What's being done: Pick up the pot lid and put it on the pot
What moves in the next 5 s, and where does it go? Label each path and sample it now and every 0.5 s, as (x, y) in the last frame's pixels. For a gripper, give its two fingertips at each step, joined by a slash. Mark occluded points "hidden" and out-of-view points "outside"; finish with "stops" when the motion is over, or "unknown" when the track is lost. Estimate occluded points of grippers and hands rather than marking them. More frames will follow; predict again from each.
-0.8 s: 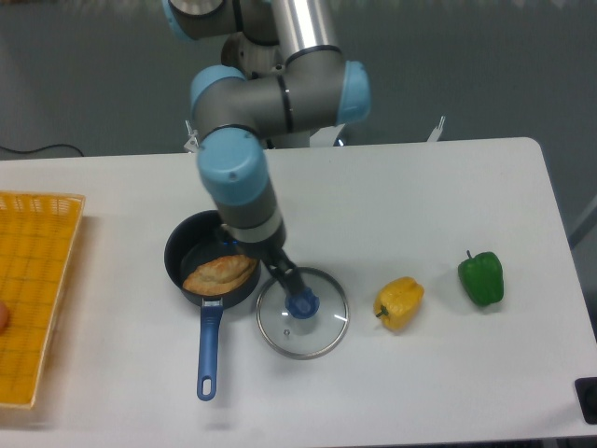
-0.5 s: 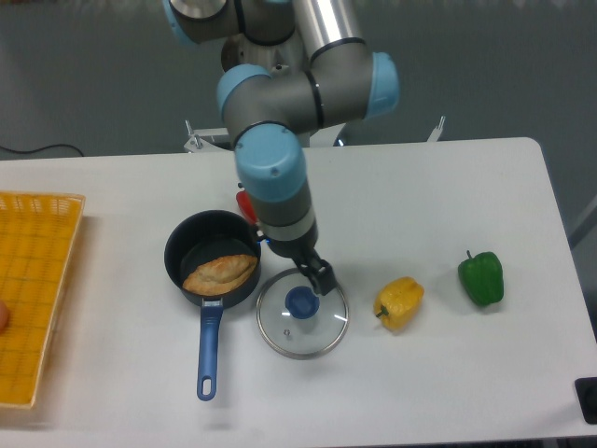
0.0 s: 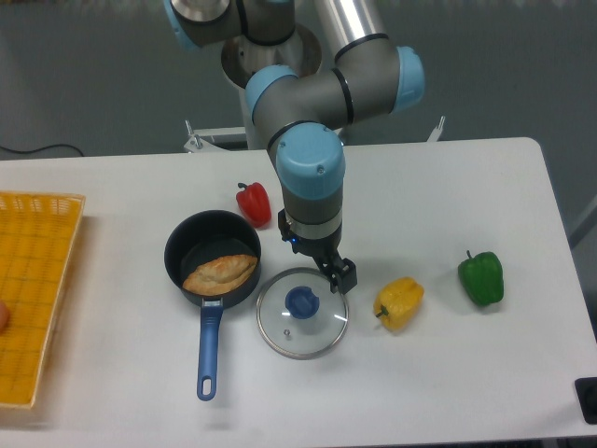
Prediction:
gripper: (334, 287)/(299, 251) (338, 288)/(297, 259) (342, 297)/(312, 259) (335, 306)/(307, 266) (323, 311)/(292, 275) (319, 317)/(288, 281) (316, 318)/(285, 283) (312, 320)/(280, 286) (314, 321)/(283, 286) (313, 318)/(288, 291) (307, 312)/(293, 297)

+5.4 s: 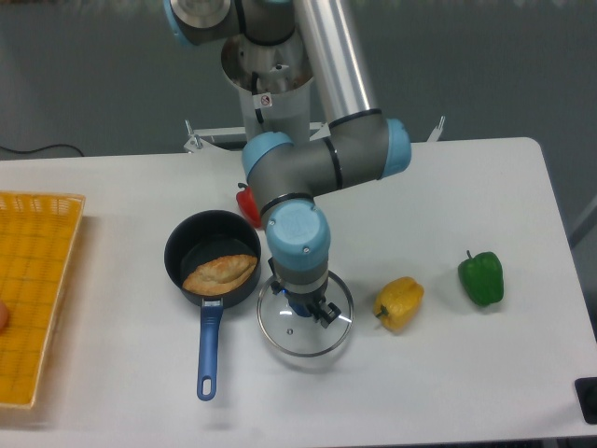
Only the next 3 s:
glass pot lid with blue knob: (305, 312) (305, 294) (282, 273) (242, 258) (213, 251) (207, 253) (207, 254)
gripper: (313, 315)/(298, 299) (318, 292)/(304, 276) (289, 275)/(276, 258) (247, 260)/(234, 243) (213, 249)/(201, 232) (211, 254)/(198, 237) (211, 253)/(198, 237)

